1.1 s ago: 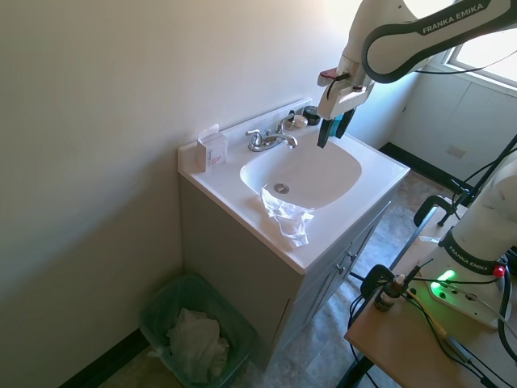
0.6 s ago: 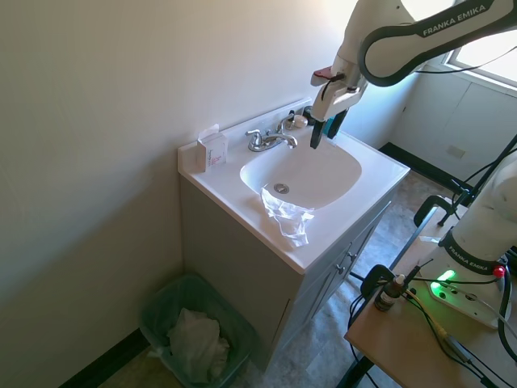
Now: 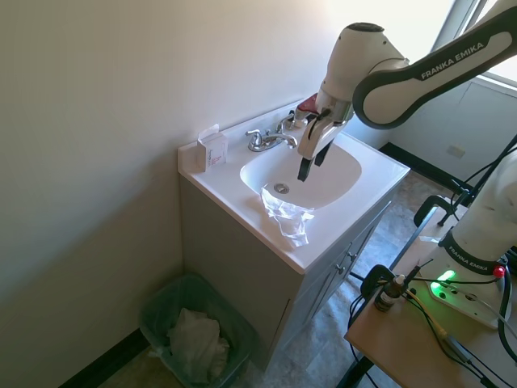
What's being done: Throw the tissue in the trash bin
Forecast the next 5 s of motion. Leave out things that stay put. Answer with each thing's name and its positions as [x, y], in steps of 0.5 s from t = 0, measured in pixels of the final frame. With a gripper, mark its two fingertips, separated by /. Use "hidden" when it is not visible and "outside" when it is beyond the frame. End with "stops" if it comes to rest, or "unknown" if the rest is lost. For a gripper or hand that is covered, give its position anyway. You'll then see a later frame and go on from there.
crumpled white tissue: [287, 217] [287, 217] [287, 216] [288, 215] [289, 213] [289, 209] [281, 212] [248, 232] [216, 255] [208, 268] [204, 283]
robot gripper: [301, 180]/[317, 165] [293, 214]/[310, 195] [288, 226]/[303, 209] [286, 227]/[297, 214] [286, 223]/[293, 214] [288, 215]/[292, 210] [281, 216]/[284, 212] [247, 237]/[250, 234] [213, 260]/[216, 257] [202, 273]/[211, 266] [199, 275]/[215, 261]

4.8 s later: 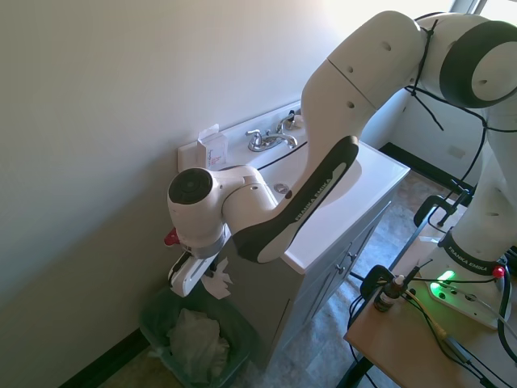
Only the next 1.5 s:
crumpled white tissue: [207, 274] [199, 296] [190, 319] [185, 334]
robot gripper: [198, 280]/[212, 269] [201, 266]/[220, 250] [205, 251]/[227, 230] [207, 241]/[232, 217]

